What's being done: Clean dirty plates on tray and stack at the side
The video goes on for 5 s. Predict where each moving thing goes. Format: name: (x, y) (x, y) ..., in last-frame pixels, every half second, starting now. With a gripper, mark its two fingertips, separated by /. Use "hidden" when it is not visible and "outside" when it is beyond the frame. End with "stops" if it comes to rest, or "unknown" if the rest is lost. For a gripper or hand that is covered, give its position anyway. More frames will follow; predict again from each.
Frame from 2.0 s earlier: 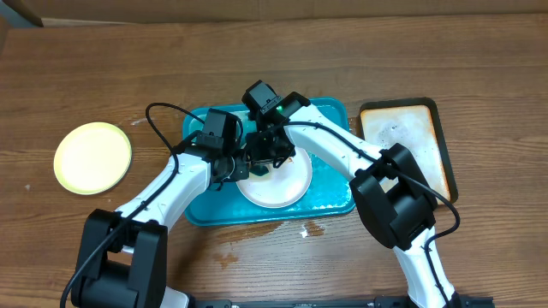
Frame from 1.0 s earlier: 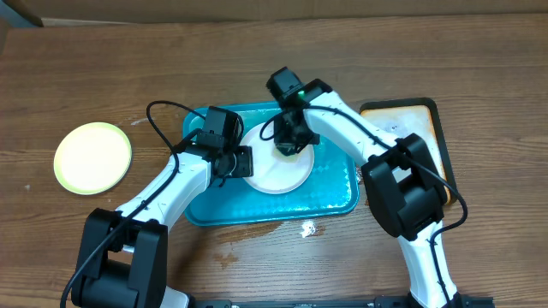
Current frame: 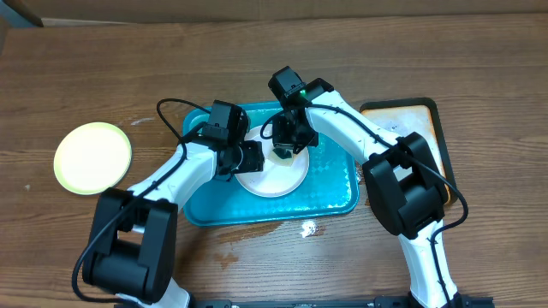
white plate: (271, 161) (271, 161) (271, 161) (277, 160) (279, 159) (283, 161) (289, 161) (284, 164) (283, 164) (285, 162) (282, 157)
green and yellow sponge: (284, 151) (284, 151) (284, 151) (287, 150) (277, 149) (277, 150) (306, 150) (283, 161) (280, 165) (304, 157) (302, 150)
robot's left gripper: (239, 163)/(262, 160) (221, 168)/(247, 163) (225, 175)/(241, 171) (242, 168)/(242, 168) (244, 167)/(244, 167) (246, 170)/(246, 170) (250, 170)/(250, 170) (246, 172)/(246, 172) (248, 171)/(248, 171) (248, 171)/(248, 171) (244, 172)/(244, 172)
robot's right gripper: (289, 147)/(289, 147) (289, 147)/(289, 147) (289, 147)/(289, 147) (294, 147)/(294, 147) (275, 145)/(275, 145) (284, 147)/(284, 147) (313, 147)/(313, 147) (271, 165)/(271, 165) (288, 164)/(289, 164) (317, 151)/(317, 151) (307, 143)/(307, 143)

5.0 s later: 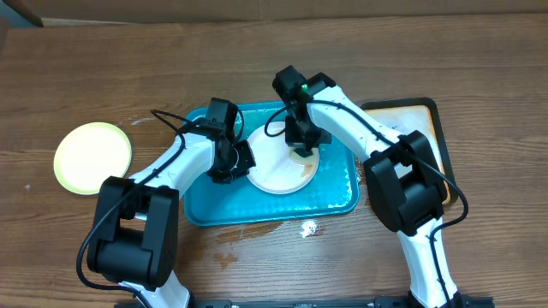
white plate: (282, 157) (277, 157) (259, 156) (248, 124) (238, 132) (220, 130) (201, 121) (194, 117) (191, 114) (190, 107) (188, 103)
green and yellow sponge: (302, 150) (295, 130) (329, 112) (360, 107) (375, 118) (383, 129) (391, 139) (396, 141) (398, 140) (402, 140) (403, 142)
robot's left gripper: (244, 172)/(244, 172) (241, 172)/(241, 172) (223, 173)/(224, 173) (207, 124)/(207, 124) (202, 126)/(202, 126) (187, 131)/(187, 131) (171, 121)/(171, 121) (167, 115)/(167, 115) (164, 112)/(164, 112) (164, 106)/(164, 106) (161, 100)/(161, 100)
robot's right gripper: (307, 143)/(307, 143) (298, 124)/(298, 124) (333, 99)/(333, 99) (369, 98)/(369, 98) (381, 108)/(381, 108) (401, 136)/(401, 136) (401, 137)/(401, 137) (402, 136)/(403, 136) (406, 136)/(406, 136) (412, 136)/(412, 136) (411, 136)/(412, 136)

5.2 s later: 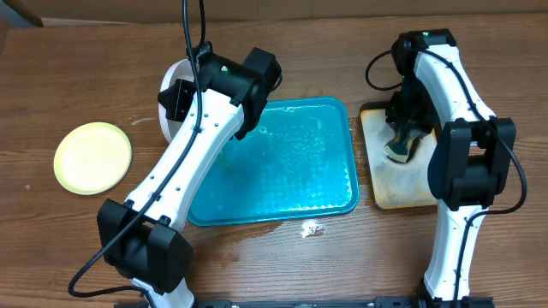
white plate: (188, 103) (188, 103) (205, 107) (234, 113) (208, 97) (165, 101) (96, 142) (86, 151) (87, 154) (89, 157) (93, 157)
robot's left gripper: (161, 100)/(161, 100) (161, 99)/(161, 99) (166, 103)/(166, 103) (204, 112)/(204, 112) (168, 109)/(168, 109) (124, 118)/(125, 117) (61, 171)/(61, 171) (69, 188)/(69, 188) (70, 192)/(70, 192) (67, 191)/(68, 189) (61, 206)/(73, 168)
robot's right gripper: (397, 133)/(424, 139) (390, 131)/(430, 141) (390, 131)/(430, 141) (389, 132)/(430, 141) (382, 110)/(424, 119) (368, 72)/(415, 79) (334, 83)/(378, 83) (319, 90)/(364, 87) stops

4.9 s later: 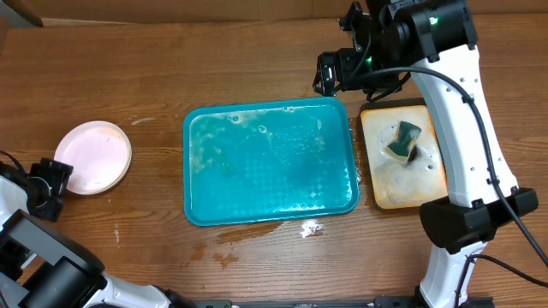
robot's left gripper: (60, 205)/(71, 172) (85, 185)/(103, 149) (124, 145)/(157, 119) (177, 133)/(217, 119) (185, 120)/(230, 111) (142, 102)/(198, 88) (141, 106)/(196, 92) (162, 113)/(215, 101) (150, 95)/(205, 82) (72, 59)/(144, 44) (28, 82)/(118, 79)
robot's right gripper: (316, 91)/(360, 88) (333, 88)/(380, 80) (359, 77)/(413, 68) (381, 72)/(441, 62) stops

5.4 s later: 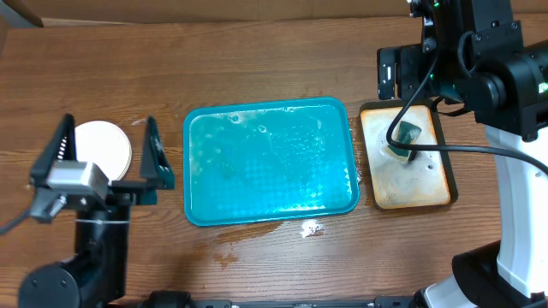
robot's left gripper: (77, 115)/(152, 117) (113, 145)/(177, 150) (135, 166)/(191, 170) (151, 169)/(201, 172) (162, 179)/(208, 183) stops
robot's right gripper: (382, 73)/(442, 64) (382, 73)/(442, 64) (382, 73)/(442, 64) (382, 73)/(442, 64) (382, 73)/(442, 64) (382, 73)/(442, 63) (382, 73)/(442, 64) (381, 67)/(442, 57) (424, 21)/(501, 13) (466, 68)/(546, 65) (441, 135)/(505, 131)

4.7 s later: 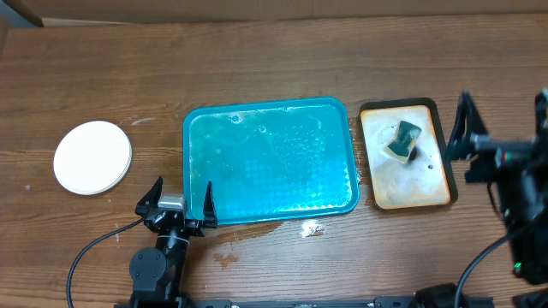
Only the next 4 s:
robot's right gripper: (460, 102)/(533, 101) (422, 153)/(480, 146) (393, 178)/(443, 164) (385, 180)/(431, 168) stops

